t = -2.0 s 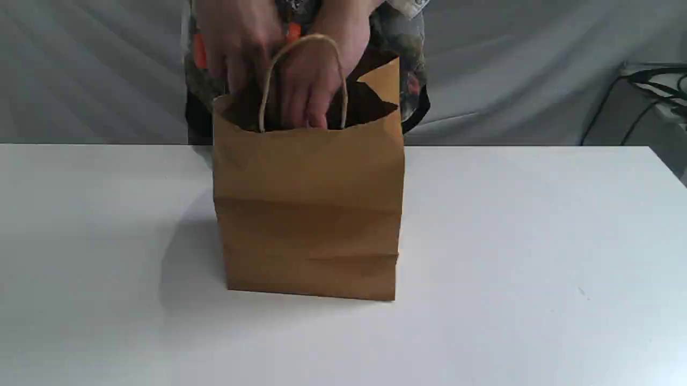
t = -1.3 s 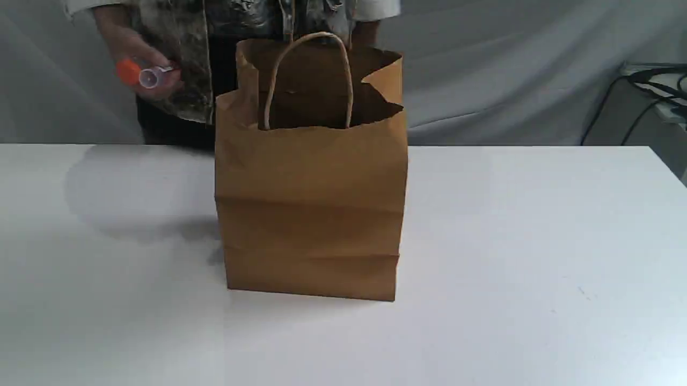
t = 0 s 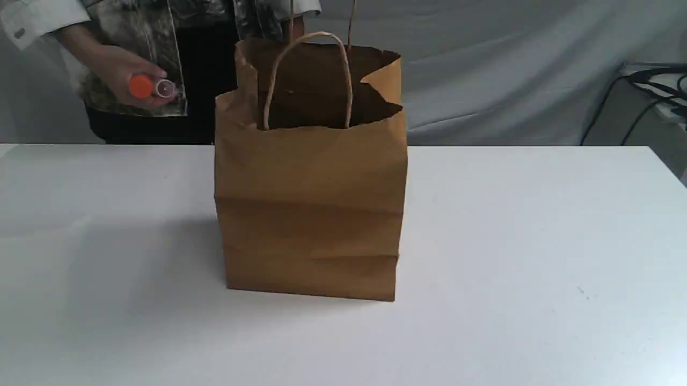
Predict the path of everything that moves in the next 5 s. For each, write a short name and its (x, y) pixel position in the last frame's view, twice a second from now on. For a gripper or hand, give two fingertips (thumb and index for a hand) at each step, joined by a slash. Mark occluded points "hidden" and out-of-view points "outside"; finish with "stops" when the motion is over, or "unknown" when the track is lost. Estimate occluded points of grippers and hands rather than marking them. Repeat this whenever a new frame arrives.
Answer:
tube with orange cap: (141, 85) (139, 85) (137, 86) (134, 88) (130, 91) (124, 93) (123, 94) (124, 94) stops
clear uncapped tube: (164, 88) (163, 89) (161, 90) (159, 92) (154, 95) stops
left gripper: outside outside outside outside outside (150, 16)/(142, 21) (199, 26)/(188, 32) (250, 40)/(236, 47) (256, 52)/(238, 59) (261, 61)/(242, 69) (259, 63)/(247, 69)
hand on the left: (165, 74)/(172, 96) (164, 76)/(169, 98) (163, 77)/(167, 100) (161, 79)/(164, 101) (157, 81)/(161, 104) stops

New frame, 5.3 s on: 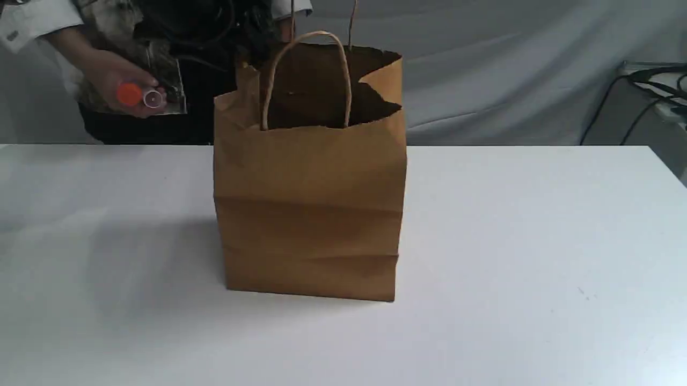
brown paper bag: (310, 174) (301, 169) (293, 165) (286, 163) (289, 167) (291, 168) (293, 168) (295, 170) (313, 172) (342, 172) (290, 177)
left gripper: (259, 64)/(250, 69) (252, 57)/(244, 61) (246, 49)/(239, 53) (241, 45)/(234, 49) (242, 58)/(235, 61) (243, 60)/(236, 63) (244, 60)/(237, 63) (246, 59)/(238, 62) (242, 62)/(234, 66) (234, 76)/(226, 80) (200, 72)/(192, 76)
right gripper: outside outside outside (575, 64)/(622, 39) (433, 83)/(466, 54) (404, 61)/(422, 39) (367, 33)/(371, 19) (307, 62)/(309, 51) (290, 101)/(292, 92) (290, 32)/(292, 23) (325, 36)/(326, 27)
hand on the left: (157, 85)/(160, 105) (156, 86)/(160, 106) (155, 87)/(159, 107) (154, 88)/(158, 109) (152, 90)/(155, 111) (150, 92)/(153, 113) (149, 93)/(152, 114) (149, 91)/(152, 113) (151, 90)/(153, 112) (156, 84)/(160, 104) (123, 39)/(127, 58)

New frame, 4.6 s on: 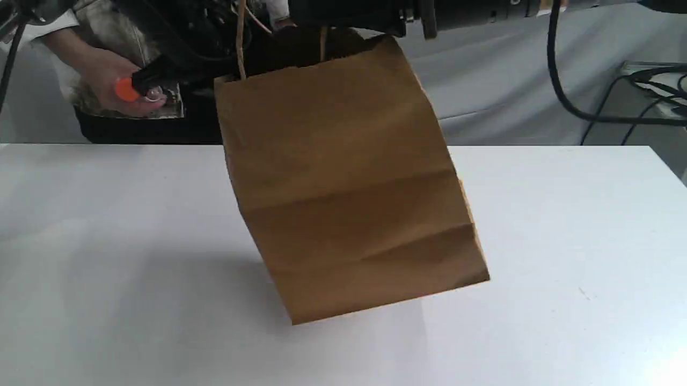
brown paper bag: (348, 172) (294, 178) (316, 185) (316, 187) (307, 184) (307, 183) (294, 180) (288, 180) (281, 180) (272, 182) (264, 184)
tube with orange cap: (127, 88) hidden (163, 14) hidden hidden (249, 43) hidden hidden hidden hidden hidden
clear uncapped tube: (153, 94) hidden (182, 13) hidden hidden hidden hidden hidden hidden hidden hidden
left gripper: (232, 79)/(224, 84) (200, 75)/(192, 79) (201, 89)/(194, 94) (196, 90)/(188, 96) (192, 79)/(185, 85) (192, 79)/(185, 85) (187, 71)/(179, 76) (202, 76)/(187, 81) (217, 81)/(195, 85) outside outside
right gripper: (291, 13)/(292, 4) (327, 34)/(328, 24) (333, 20)/(334, 11) (335, 16)/(335, 7) (333, 17)/(333, 7) (333, 17)/(333, 7) (322, 28)/(322, 17) (329, 54)/(329, 43) (337, 80)/(336, 69) (335, 61)/(334, 48) (333, 38)/(331, 21)
hand on the left: (157, 83)/(162, 102) (132, 34)/(136, 54) (173, 14)/(180, 32) outside (302, 18)/(297, 38) (240, 13)/(258, 3) (228, 16)/(213, 41) (174, 72)/(159, 87) (121, 127)/(106, 132) (109, 138)/(94, 142) (106, 138)/(93, 142)

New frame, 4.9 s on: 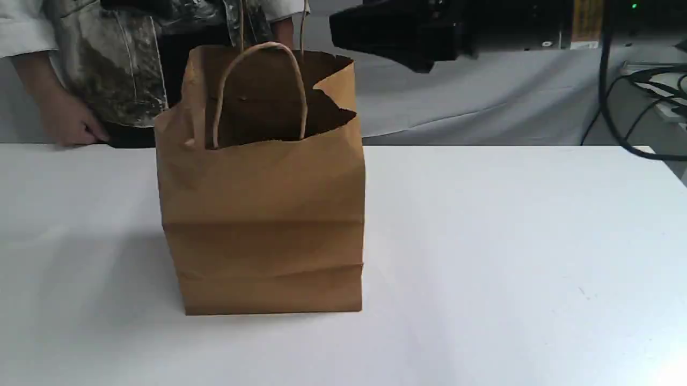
hand on the left: (107, 138)/(93, 142) (101, 137)/(90, 142) (88, 138)/(78, 145) (100, 133)/(84, 144) (98, 132)/(81, 146) (91, 135)/(77, 149) (86, 138)/(76, 151) (86, 138)/(75, 151) (87, 137)/(75, 151) (91, 135)/(76, 150) (93, 134)/(77, 149)

